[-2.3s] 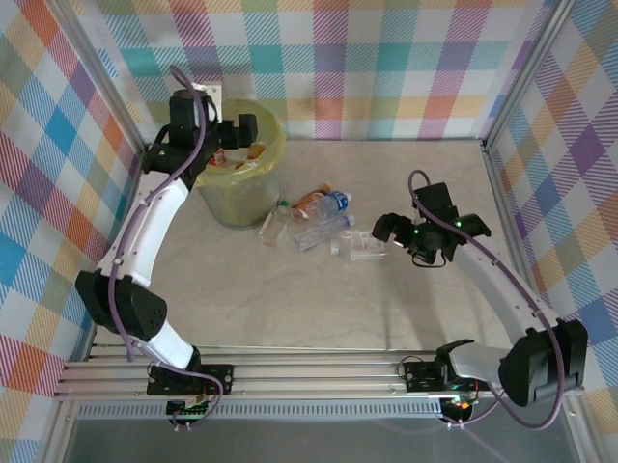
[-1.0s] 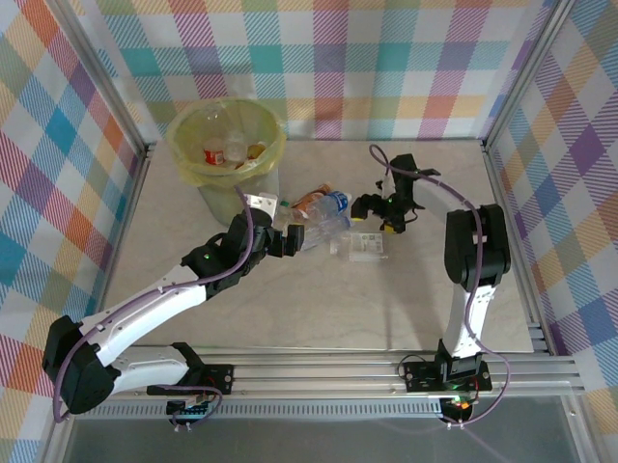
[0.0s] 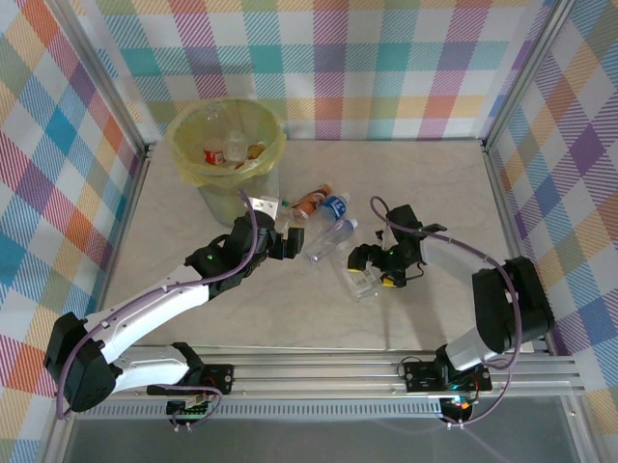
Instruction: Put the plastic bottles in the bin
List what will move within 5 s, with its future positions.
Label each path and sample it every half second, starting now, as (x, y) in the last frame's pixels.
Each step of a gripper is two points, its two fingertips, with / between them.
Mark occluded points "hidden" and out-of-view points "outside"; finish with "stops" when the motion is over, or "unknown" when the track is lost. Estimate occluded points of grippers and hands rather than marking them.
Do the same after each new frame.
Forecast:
square clear bottle with white label: (355, 274) (355, 274) (356, 275) (356, 275) (356, 270) (347, 238) (336, 223) (328, 221) (315, 213) (294, 198) (261, 177)
robot's left gripper: (260, 222)/(296, 229) (252, 221)/(289, 225) (245, 219)/(283, 221) (243, 220)/(281, 221) (240, 224)/(278, 223) (266, 227)/(300, 230) (301, 216)/(327, 221) (309, 218)/(332, 219) (314, 217)/(328, 217) (277, 172)/(294, 173) (206, 99)/(230, 97)
robot's right gripper: (351, 269)/(379, 280) (354, 270)/(387, 272) (347, 280)/(379, 273) (346, 285)/(378, 277) (349, 282)/(376, 275) (344, 256)/(370, 249) (325, 248)/(348, 239) (317, 248)/(338, 237) (313, 248)/(338, 235) (328, 239)/(355, 225) (340, 236)/(374, 227)

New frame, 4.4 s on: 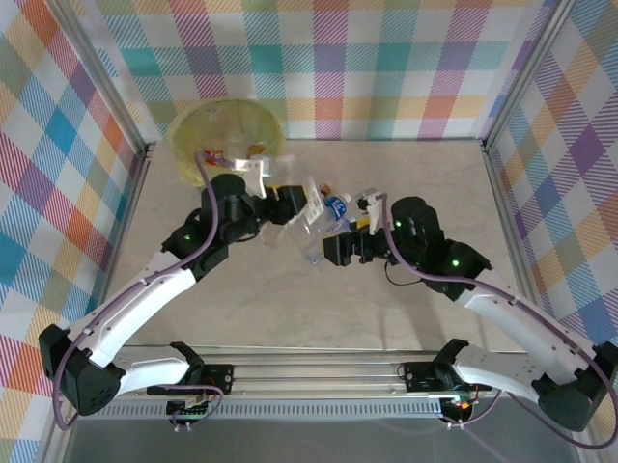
square clear bottle with white label: (300, 203) (268, 181) (235, 160) (210, 146) (209, 155) stops
clear bottle with pink label: (327, 241) (327, 241) (327, 241) (327, 241) (327, 241) (327, 241) (327, 241) (327, 241) (327, 241) (334, 244) (343, 247)
robot's left gripper: (288, 187)/(304, 188) (214, 104)/(237, 103) (191, 101)/(215, 101) (181, 114)/(204, 113) (190, 133)/(219, 130) (187, 127)/(223, 122) (179, 164)/(216, 152) (185, 201)/(216, 186) stops
robot's right gripper: (322, 241)/(349, 227) (339, 235)/(372, 226) (344, 234)/(378, 227) (343, 234)/(377, 228) (341, 235)/(376, 229) (339, 236)/(374, 231) (345, 231)/(378, 241) (327, 241)/(357, 254) (317, 235)/(346, 247) (324, 241)/(348, 251) (333, 253)/(353, 259)

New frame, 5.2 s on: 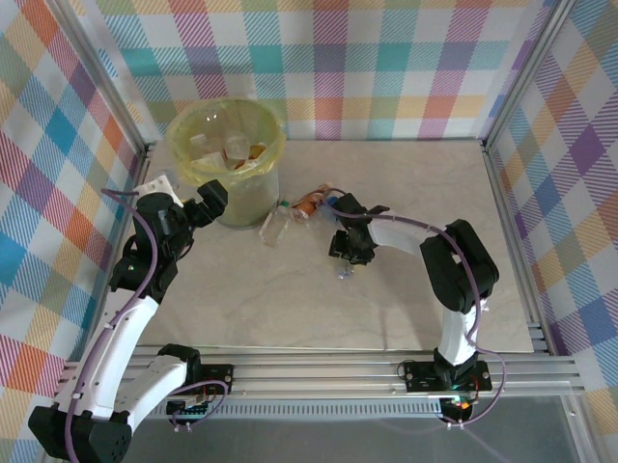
clear bottle with pink label: (348, 248) (355, 243) (341, 228) (328, 229) (322, 223) (312, 208) (263, 165) (208, 131) (200, 136) (205, 144) (209, 153)
robot's left gripper: (186, 201)/(217, 185) (194, 201)/(223, 185) (267, 197)/(293, 194) (301, 194)/(322, 194) (313, 191)/(322, 190) (308, 185)/(315, 185) (248, 117)/(258, 117) (165, 86)/(175, 83) (170, 94)/(179, 92) (186, 112)/(194, 110) (190, 126)/(203, 123)
robot's right gripper: (336, 255)/(353, 259) (344, 254)/(359, 254) (330, 240)/(343, 235) (314, 244)/(325, 238) (311, 243)/(322, 236) (304, 242)/(328, 226) (321, 235)/(348, 220) (326, 235)/(356, 224) (328, 234)/(360, 226) (330, 235)/(362, 228) (330, 236)/(363, 231)

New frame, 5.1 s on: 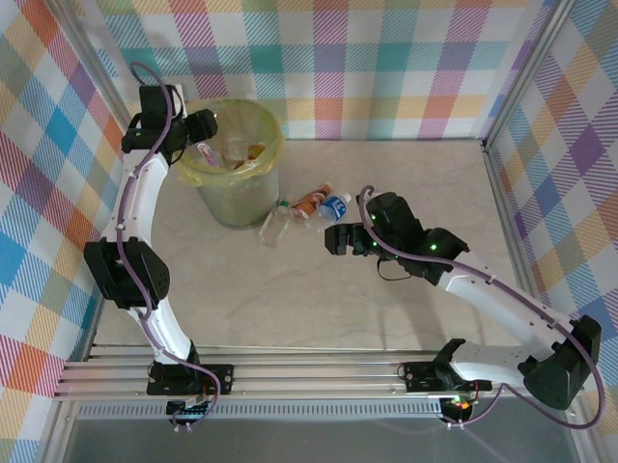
clear bottle with blue label: (327, 212) (327, 212) (327, 212) (328, 212) (331, 212) (342, 215) (347, 218) (342, 216) (333, 212) (325, 208) (323, 208)
robot's left gripper: (185, 128)/(208, 122) (167, 120)/(203, 109) (141, 156)/(179, 140) (155, 201)/(186, 182) (156, 201)/(186, 182) (158, 201)/(188, 182) (159, 202)/(189, 183) (166, 201)/(195, 183) (224, 188)/(251, 179) (284, 181)/(306, 179) (309, 175)/(322, 175)
robot's right gripper: (330, 235)/(364, 231) (341, 224)/(375, 230) (334, 220)/(365, 232) (319, 210)/(348, 222) (320, 208)/(348, 220) (327, 220)/(350, 228) (334, 227)/(354, 232) (347, 232)/(366, 235) (337, 223)/(354, 222) (316, 231)/(331, 224) (313, 234)/(328, 226)

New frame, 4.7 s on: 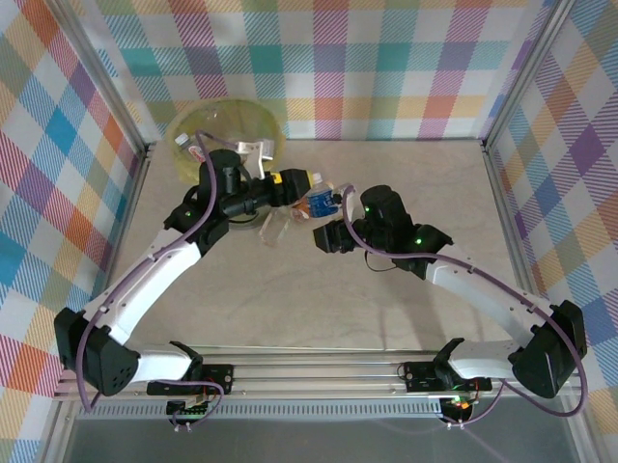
clear bottle with blue label: (323, 207) (323, 208) (318, 202) (308, 188) (274, 144) (240, 107) (242, 113) (243, 119) (241, 124) stops
robot's left gripper: (294, 179)/(312, 177) (312, 177)/(324, 177) (317, 180)/(325, 180) (313, 173)/(320, 173) (260, 112)/(270, 112) (209, 74)/(220, 71) (219, 80)/(230, 78) (226, 85)/(235, 83) (222, 98)/(235, 95) (204, 106)/(233, 97) (193, 102)/(229, 91)
robot's right gripper: (314, 233)/(329, 225) (313, 234)/(328, 226) (312, 233)/(327, 224) (306, 234)/(333, 219) (317, 228)/(346, 212) (320, 227)/(350, 214) (320, 227)/(351, 215) stops

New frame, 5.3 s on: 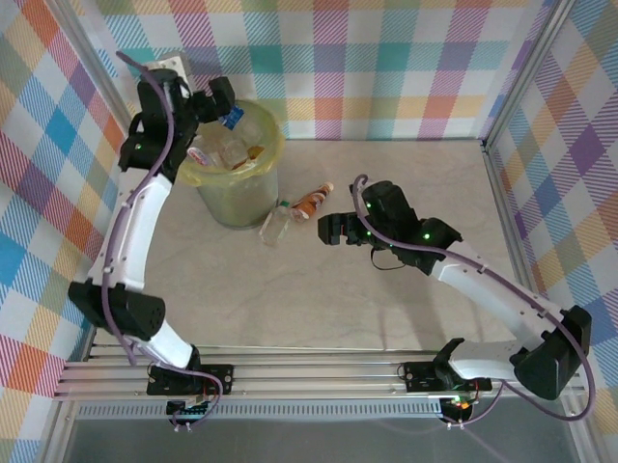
orange-brown bottle: (311, 202) (311, 202) (311, 202) (311, 202) (314, 202) (322, 203) (330, 204) (329, 194) (316, 197) (306, 203) (300, 204)
robot's left gripper: (181, 95)/(220, 84) (179, 169)/(214, 157) (176, 199)/(208, 184) (178, 201)/(210, 187) (178, 202)/(210, 187) (180, 202)/(212, 186) (184, 202)/(215, 186) (230, 192)/(259, 182) (281, 189)/(301, 183) (293, 182)/(306, 178) (293, 179)/(301, 177)
robot's right gripper: (323, 225)/(357, 220) (329, 219)/(362, 228) (304, 205)/(334, 214) (298, 198)/(328, 208) (305, 204)/(331, 212) (315, 214)/(335, 217) (327, 219)/(344, 220) (330, 216)/(347, 217) (310, 222)/(325, 219) (299, 228)/(314, 223) (290, 230)/(315, 221)

